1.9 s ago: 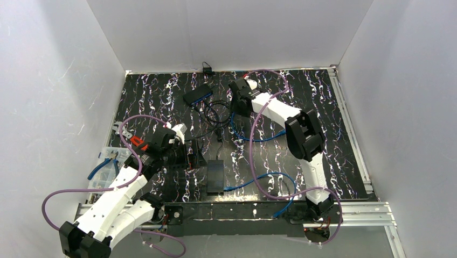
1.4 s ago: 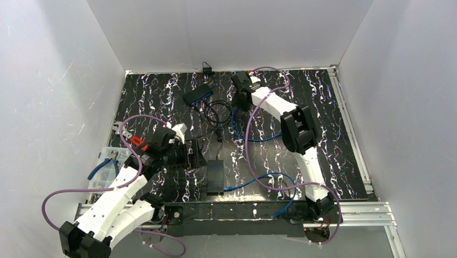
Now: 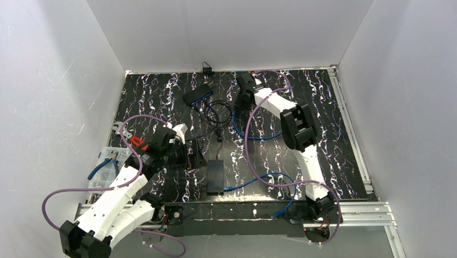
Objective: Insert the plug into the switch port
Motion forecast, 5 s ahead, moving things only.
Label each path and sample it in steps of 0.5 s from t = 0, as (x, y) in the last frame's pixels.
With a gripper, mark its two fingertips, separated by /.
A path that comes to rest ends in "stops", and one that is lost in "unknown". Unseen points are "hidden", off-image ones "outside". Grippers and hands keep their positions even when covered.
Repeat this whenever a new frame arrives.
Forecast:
blue ethernet cable: (251, 134) (260, 138) (255, 145) (249, 153) (243, 166) (238, 174) (236, 175) (236, 176) (235, 176) (232, 170) (233, 168)
left gripper: (206, 165)/(202, 145) (206, 164)/(202, 143) (207, 163)/(203, 149) (207, 163)/(203, 155) (208, 166)/(206, 157) (211, 167)/(209, 159) (211, 166)/(210, 161) (211, 165)/(210, 162) (211, 164)/(211, 162) (213, 159)/(212, 157) (214, 156)/(213, 154)
right gripper: (234, 105)/(238, 107) (243, 113)/(245, 115) (242, 129)/(244, 132) (242, 146)/(244, 148) (239, 164)/(241, 167) (235, 175)/(237, 177) (233, 177)/(235, 179) (233, 178)/(235, 179) (233, 178)/(235, 179) (235, 158)/(236, 169) (226, 149)/(228, 163)

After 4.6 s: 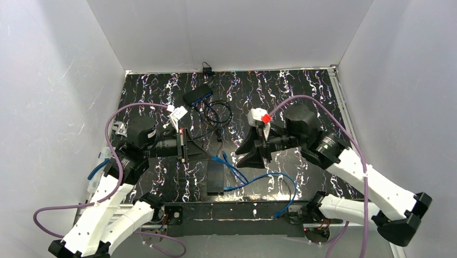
blue ethernet cable: (231, 168) (233, 168) (236, 168) (236, 167) (237, 167) (243, 161) (250, 157) (268, 156) (275, 153) (275, 157) (275, 160)
left gripper: (214, 158)/(213, 155) (214, 155)/(213, 153) (213, 155)/(212, 153) (213, 155)/(212, 153) (213, 155)/(212, 153) (213, 153)/(211, 150) (213, 152)/(211, 149) (213, 156)/(211, 152) (215, 161)/(212, 157) (217, 166)/(212, 159) (218, 170)/(214, 162)
right gripper: (235, 153)/(236, 166) (224, 148)/(226, 162) (216, 149)/(218, 162) (216, 150)/(216, 159) (214, 153)/(215, 156) (224, 142)/(225, 145) (233, 135)/(235, 138) (243, 142)/(244, 145) (242, 155)/(243, 158) (236, 167)/(238, 170) (232, 174)/(234, 176)

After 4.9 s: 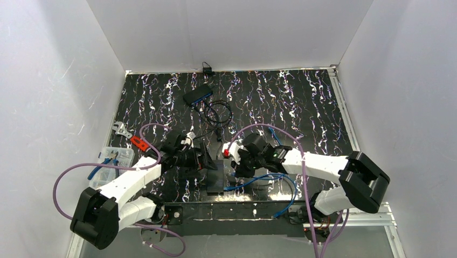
left gripper: (218, 169)/(214, 162) (219, 173)/(215, 165) (220, 177)/(217, 168) (219, 178)/(218, 169) (215, 178)/(216, 172) (213, 178)/(216, 174) (213, 178)/(216, 174) (212, 179)/(216, 175) (212, 181)/(216, 177) (211, 184)/(216, 179) (211, 186)/(216, 182)
right gripper: (233, 173)/(235, 176) (229, 175)/(231, 178) (227, 178)/(229, 181) (226, 180)/(228, 183) (227, 181)/(229, 184) (229, 182)/(231, 185) stops

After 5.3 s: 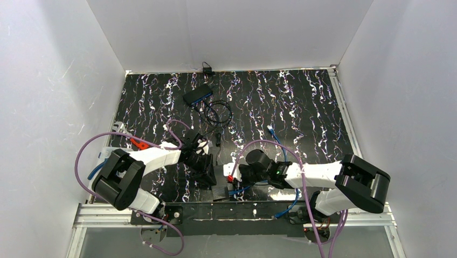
left gripper: (211, 187)/(216, 183) (210, 189)/(216, 185) (210, 190)/(215, 186) (209, 192)/(215, 187) (209, 194)/(215, 189) (209, 195)/(214, 189) (212, 190)/(216, 180) (219, 182)/(220, 167) (225, 175)/(223, 154) (226, 176)/(226, 158) (226, 180)/(227, 167)

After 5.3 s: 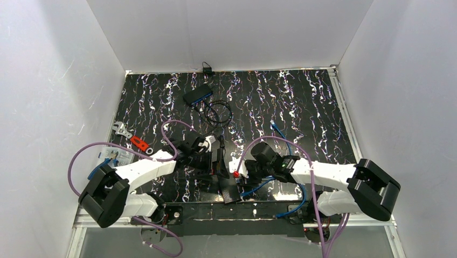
black network switch: (228, 186) (228, 186) (227, 186) (227, 187) (225, 188) (225, 188) (225, 188) (223, 189) (224, 183) (227, 168) (228, 142)
blue ethernet cable: (283, 190) (283, 190) (283, 190) (283, 191) (282, 191) (281, 192) (281, 192) (280, 192) (281, 190) (280, 184) (275, 174)
left gripper: (226, 182)/(228, 172) (223, 187)/(230, 178) (222, 189)/(231, 179) (220, 189)/(229, 182) (217, 190)/(227, 185) (215, 190)/(224, 185) (215, 190)/(223, 185) (214, 190)/(222, 185) (216, 180)/(222, 170) (216, 166)/(217, 146) (209, 161)/(207, 139)
right gripper: (239, 180)/(241, 183) (239, 180)/(241, 184) (239, 180)/(241, 184) (238, 181)/(240, 184) (237, 181)/(239, 185) (236, 181)/(238, 185) (235, 181)/(237, 185) (234, 181)/(236, 185) (235, 178)/(237, 181) (236, 166)/(239, 169) (236, 143)/(239, 146)

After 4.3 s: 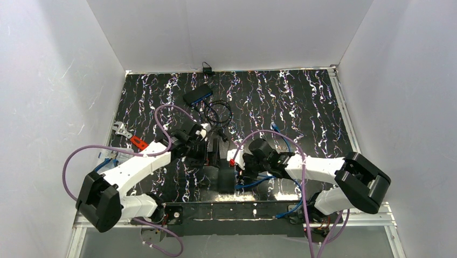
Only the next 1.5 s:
black network switch: (226, 177) (227, 151) (229, 139) (229, 138)
blue ethernet cable: (282, 187) (277, 177) (274, 172) (273, 172)
left gripper: (218, 167)/(220, 148) (211, 163)/(210, 142) (207, 161)/(205, 139) (203, 158)/(200, 136)
right gripper: (236, 173)/(239, 177) (236, 151)/(239, 154) (236, 139)/(241, 143) (245, 130)/(250, 139)

